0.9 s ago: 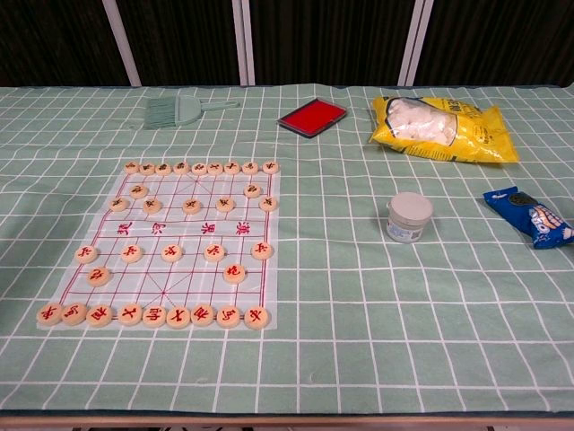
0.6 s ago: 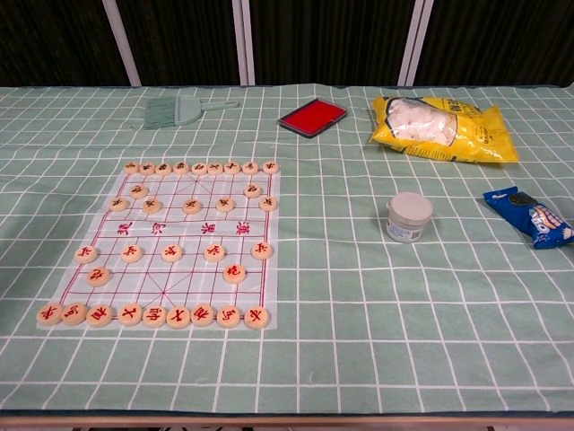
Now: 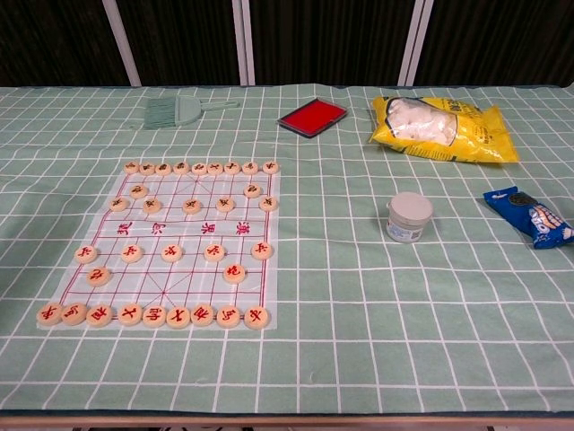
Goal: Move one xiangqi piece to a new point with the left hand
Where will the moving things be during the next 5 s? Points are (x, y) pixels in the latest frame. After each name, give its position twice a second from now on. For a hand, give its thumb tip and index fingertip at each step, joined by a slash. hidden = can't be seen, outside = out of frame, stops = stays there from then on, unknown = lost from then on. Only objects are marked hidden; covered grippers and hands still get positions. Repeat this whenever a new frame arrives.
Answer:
left robot hand: outside outside outside (14, 259)/(61, 210) (46, 271)/(86, 236) (69, 278)/(100, 254) (83, 283)/(110, 263) (87, 286)/(113, 265) (87, 288)/(109, 268) (89, 287)/(108, 270) (100, 280)/(118, 263)

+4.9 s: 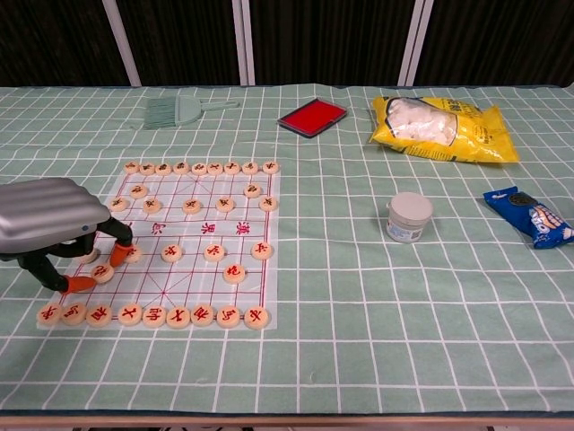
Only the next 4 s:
red cannon xiangqi piece: (102, 273) (125, 259) (147, 263) (158, 267) (161, 268) (161, 268) (164, 269) stops
left robot hand: (95, 283)/(114, 266) (118, 269)/(136, 252) (141, 272)/(158, 255) (152, 276)/(168, 260) (155, 277)/(171, 261) (154, 278)/(170, 262) (154, 263)/(179, 237) (128, 219)/(157, 177) (28, 88)/(40, 18)

